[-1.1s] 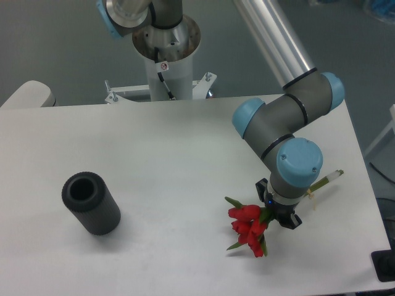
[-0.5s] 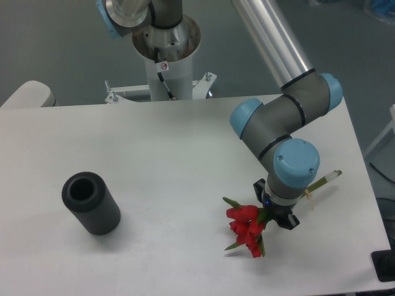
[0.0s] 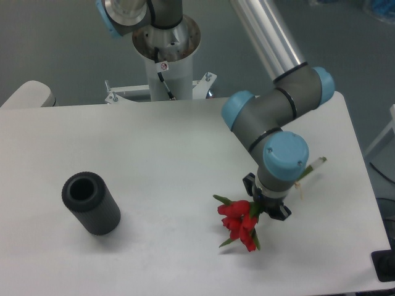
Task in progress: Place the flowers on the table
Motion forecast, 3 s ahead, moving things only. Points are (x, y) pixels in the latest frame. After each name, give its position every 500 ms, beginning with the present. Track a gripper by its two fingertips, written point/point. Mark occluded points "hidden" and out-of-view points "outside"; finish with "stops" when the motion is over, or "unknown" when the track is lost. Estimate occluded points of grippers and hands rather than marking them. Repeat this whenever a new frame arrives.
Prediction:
red tulip bouquet: (259, 208) (230, 194) (205, 183) (195, 187) (184, 190) (178, 192) (178, 192)
gripper: (261, 209)/(261, 209) (239, 183)/(239, 183) (203, 182)/(203, 182) (187, 180)/(183, 177) (199, 187)/(171, 174) (207, 190)/(177, 176) (241, 199)/(215, 177)

